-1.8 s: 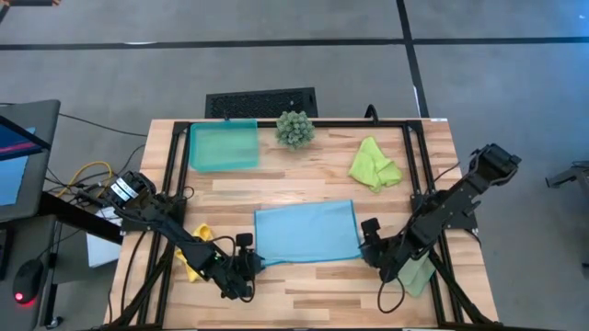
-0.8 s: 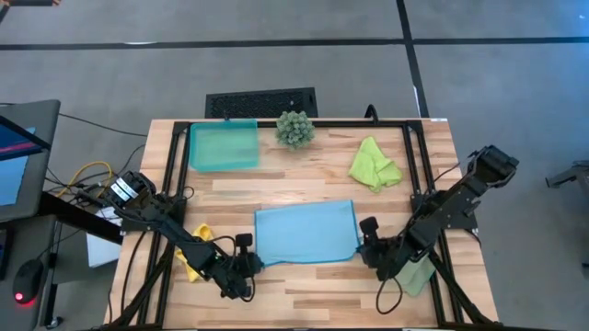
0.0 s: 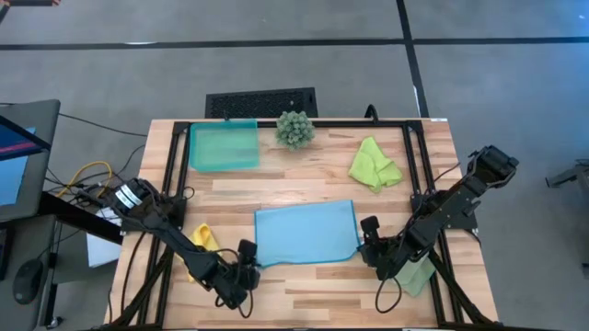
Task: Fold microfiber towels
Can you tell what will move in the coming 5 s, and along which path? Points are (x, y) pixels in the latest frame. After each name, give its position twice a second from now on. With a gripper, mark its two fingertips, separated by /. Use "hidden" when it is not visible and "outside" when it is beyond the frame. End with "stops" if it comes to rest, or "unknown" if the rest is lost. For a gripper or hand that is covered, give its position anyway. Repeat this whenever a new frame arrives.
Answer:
robot's left gripper: (261, 263)/(259, 272) (262, 256)/(262, 260) (262, 261)/(262, 261) (261, 261)/(260, 268) (261, 256)/(260, 265) (262, 261)/(262, 261) (266, 250)/(266, 250) (261, 236)/(261, 236) (261, 253)/(261, 255) (268, 257)/(268, 268) (270, 254)/(270, 262)
robot's right gripper: (358, 249)/(358, 248) (358, 249)/(358, 248) (358, 249)/(358, 248) (358, 249)/(358, 247) (358, 249)/(358, 248) (358, 249)/(358, 247) (359, 246)/(359, 245) (353, 220)/(353, 219) (359, 231)/(359, 230) stops

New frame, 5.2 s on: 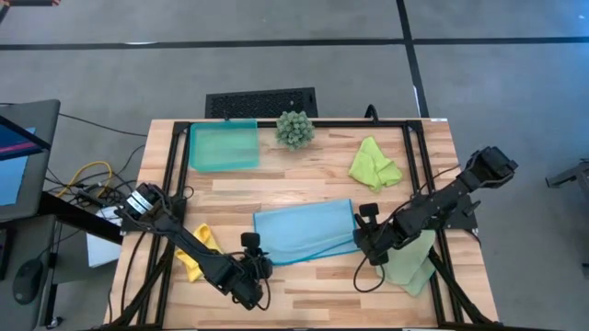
blue microfiber towel: (307, 232) (308, 221) (308, 216) (313, 239) (324, 274) (314, 269) (311, 257) (310, 255) (315, 240) (322, 224) (322, 224)
robot's left gripper: (268, 252)/(269, 258) (258, 228)/(258, 228) (266, 240)/(266, 240) (269, 247)/(269, 247) (276, 274)/(276, 274) (270, 229)/(271, 229) (265, 209)/(270, 220) (272, 210)/(274, 216) (255, 190)/(255, 190) (274, 216)/(274, 216) (280, 252)/(280, 252)
robot's right gripper: (360, 235)/(359, 233) (353, 204)/(353, 204) (354, 208)/(354, 207) (360, 240)/(360, 239) (382, 284)/(381, 283) (356, 222)/(356, 221) (357, 214)/(357, 213) (359, 210)/(359, 210) (357, 174)/(357, 173) (357, 182)/(360, 173) (359, 259)/(356, 248)

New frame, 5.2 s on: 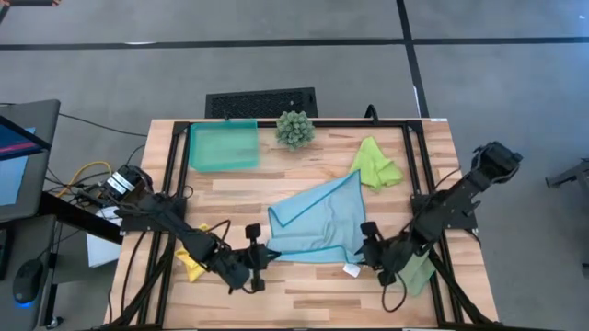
blue microfiber towel: (322, 224) (322, 227) (318, 242) (321, 246) stops
robot's left gripper: (282, 252)/(282, 252) (290, 216)/(290, 216) (281, 196)/(281, 196) (274, 208)/(274, 208) (276, 218)/(277, 224) (282, 205)/(284, 212) (287, 218)/(287, 225) (280, 224)/(280, 232) (283, 227)/(283, 234) (284, 225)/(283, 232) (297, 214)/(298, 225)
robot's right gripper: (357, 264)/(354, 255) (357, 277)/(356, 274) (373, 296)/(372, 294) (379, 302)/(374, 296) (358, 289)/(354, 282) (352, 283)/(348, 275) (355, 279)/(351, 271) (359, 210)/(358, 203) (362, 209)/(360, 203) (362, 200)/(360, 192) (354, 193)/(354, 192)

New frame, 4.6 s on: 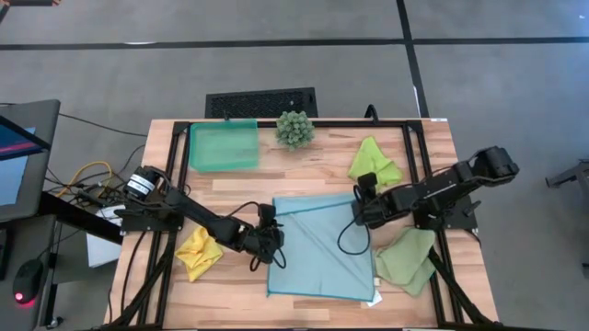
blue microfiber towel: (321, 246) (321, 246) (321, 246) (319, 246) (306, 242) (303, 241) (306, 231) (310, 222) (312, 220) (313, 231) (313, 234)
robot's left gripper: (284, 225)/(284, 232) (303, 213)/(304, 225) (333, 197)/(337, 210) (322, 194)/(325, 201) (291, 194)/(293, 198) (285, 199)/(285, 201) (282, 194)/(282, 194) (272, 179)/(272, 179) (270, 192)/(270, 192) (281, 240)/(281, 240) (280, 251)/(280, 251)
robot's right gripper: (360, 197)/(359, 191) (353, 193)/(353, 192) (344, 195)/(344, 194) (352, 203)/(353, 202) (357, 207)/(358, 206) (357, 207)/(357, 206) (354, 199)/(354, 199) (356, 162)/(356, 162) (350, 181)/(350, 180) (358, 227)/(358, 226) (357, 241)/(357, 240)

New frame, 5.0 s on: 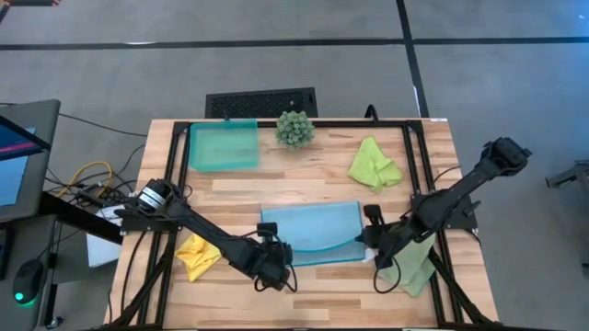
blue microfiber towel: (313, 234) (313, 235) (313, 237) (313, 229) (313, 222) (312, 226) (312, 231) (311, 236) stops
robot's left gripper: (280, 251)/(280, 251) (274, 249)/(274, 249) (276, 264)/(276, 264) (270, 208)/(270, 208) (270, 189)/(270, 189) (279, 253)/(279, 253) (279, 262)/(279, 262) (277, 264)/(277, 264) (274, 264)/(273, 269) (271, 256)/(270, 261) (272, 254)/(271, 258)
robot's right gripper: (357, 241)/(357, 240) (357, 245)/(357, 244) (358, 253)/(357, 253) (347, 195)/(347, 195) (347, 186)/(347, 185) (355, 236)/(355, 236) (357, 250)/(357, 249) (354, 257)/(354, 255) (359, 259)/(355, 250) (360, 256)/(358, 251) (360, 254)/(359, 252)

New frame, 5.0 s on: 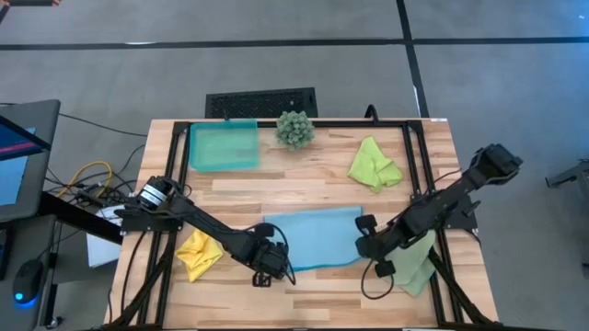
blue microfiber towel: (314, 239) (315, 238) (311, 239) (310, 239) (312, 237) (315, 234) (315, 230) (315, 227) (319, 220) (319, 220) (311, 228)
robot's left gripper: (272, 254)/(271, 258) (275, 256)/(275, 259) (276, 252)/(276, 256) (280, 261)/(280, 264) (271, 211)/(271, 211) (274, 216)/(274, 217) (263, 218)/(263, 219) (268, 229)/(268, 229) (279, 252)/(279, 252) (282, 250)/(282, 250) (299, 262)/(299, 262)
robot's right gripper: (360, 254)/(359, 252) (367, 254)/(366, 251) (355, 268)/(350, 259) (366, 260)/(366, 260) (352, 219)/(352, 218) (349, 204)/(349, 203) (350, 215)/(350, 214) (345, 222)/(345, 221) (346, 199)/(346, 198) (338, 239)/(338, 238) (339, 247)/(338, 245)

